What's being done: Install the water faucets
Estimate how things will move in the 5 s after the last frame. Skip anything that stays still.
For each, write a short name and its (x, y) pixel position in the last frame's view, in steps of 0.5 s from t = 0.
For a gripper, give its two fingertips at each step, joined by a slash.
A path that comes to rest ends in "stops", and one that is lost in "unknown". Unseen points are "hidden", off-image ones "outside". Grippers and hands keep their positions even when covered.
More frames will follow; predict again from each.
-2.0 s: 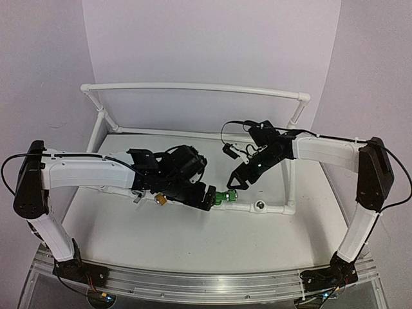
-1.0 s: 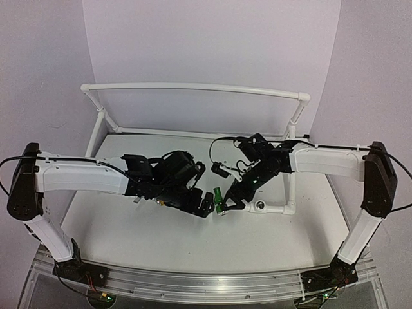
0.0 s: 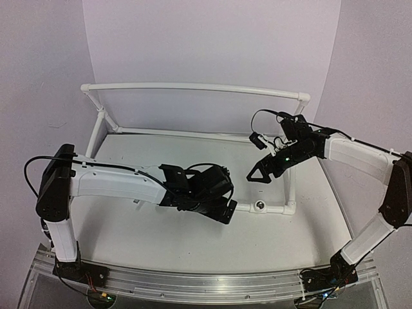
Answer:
green faucet: (220, 202) (218, 203) (213, 201) (212, 198) (212, 195) (213, 192) (218, 191) (223, 193) (224, 198) (223, 201) (222, 202)
left gripper: (226, 220)/(229, 211) (223, 220)/(226, 212) (215, 220)/(218, 214) (206, 212)/(208, 206) (203, 205)/(205, 200) (200, 199)/(202, 194) (207, 194)/(209, 189) (214, 191)/(216, 187) (224, 194)/(227, 190) (230, 200)/(232, 197) (232, 206)/(234, 203)
right gripper: (247, 180)/(247, 178) (247, 180)/(247, 178) (247, 181)/(247, 179) (247, 181)/(247, 180) (247, 183)/(247, 181) (248, 183)/(248, 181) (251, 182)/(251, 180) (256, 182)/(256, 181) (263, 183)/(263, 181) stops

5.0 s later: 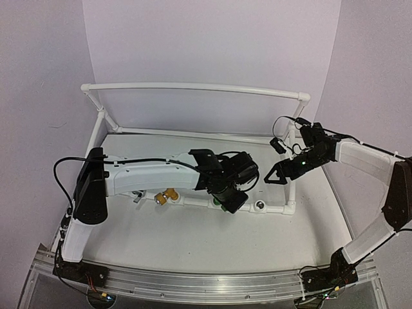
green faucet: (221, 202) (220, 203) (220, 205) (220, 205) (217, 205) (213, 203) (212, 198) (215, 194) (217, 196) (217, 200) (218, 205)
left gripper: (232, 207)/(234, 203) (232, 209)/(234, 206) (235, 211)/(237, 207) (234, 214)/(236, 211) (226, 220)/(228, 218) (213, 217)/(215, 215) (206, 209)/(208, 206) (206, 199)/(208, 196) (212, 201)/(214, 198) (219, 206)/(221, 204) (227, 212)/(229, 210)

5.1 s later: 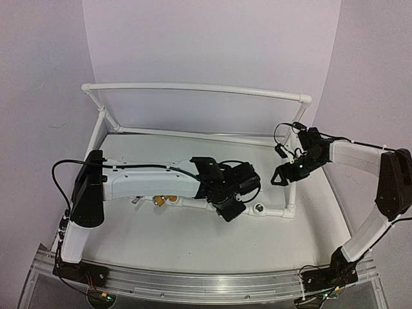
green faucet: (218, 205) (212, 207) (211, 209) (210, 208) (208, 203) (210, 197) (215, 195) (222, 196) stops
left gripper: (228, 213)/(230, 211) (220, 217)/(221, 214) (219, 222)/(221, 220) (216, 227)/(218, 224) (203, 219)/(205, 216) (195, 205)/(197, 202) (201, 197)/(203, 194) (215, 196)/(217, 194) (221, 215)/(224, 213) (224, 208)/(226, 206) (226, 195)/(232, 190)

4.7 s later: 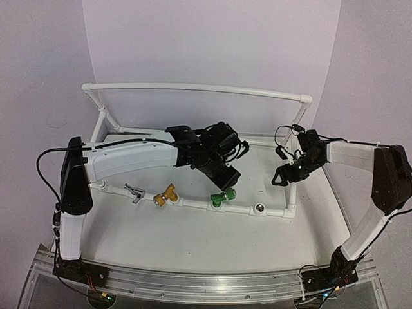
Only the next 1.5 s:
left gripper: (225, 189)/(228, 186) (227, 199)/(236, 193) (223, 204)/(236, 195) (209, 180)/(221, 171)

